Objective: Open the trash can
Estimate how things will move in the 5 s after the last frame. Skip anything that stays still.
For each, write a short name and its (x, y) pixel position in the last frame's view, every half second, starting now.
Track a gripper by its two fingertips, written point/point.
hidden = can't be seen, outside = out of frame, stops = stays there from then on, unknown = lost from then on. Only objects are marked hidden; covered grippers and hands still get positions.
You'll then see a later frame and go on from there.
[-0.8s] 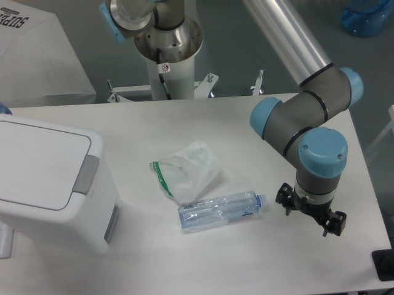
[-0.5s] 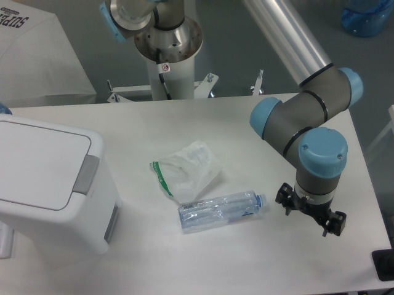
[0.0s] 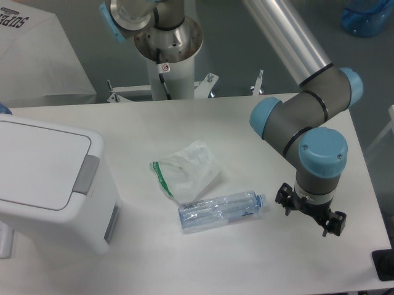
gripper: (327, 233)/(292, 214) (324, 235)/(290, 217) (310, 238)/(275, 222) (296, 237)/(256, 224) (264, 229)/(219, 217) (233, 220)/(189, 206) (184, 201)/(136, 186) (155, 181)/(112, 165) (135, 189)/(92, 172) (136, 193)/(93, 176) (135, 194)/(92, 177)

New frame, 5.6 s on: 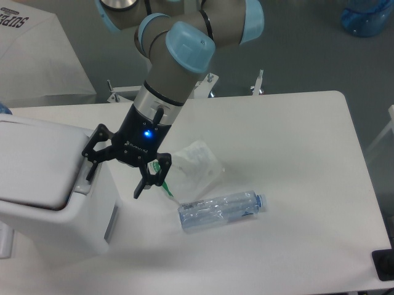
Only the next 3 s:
gripper: (135, 195)/(93, 178) (135, 196)/(93, 179) (159, 200)/(110, 181) (248, 209)/(202, 192) (302, 222)/(260, 209) (312, 230)/(271, 218) (307, 235)/(267, 222)

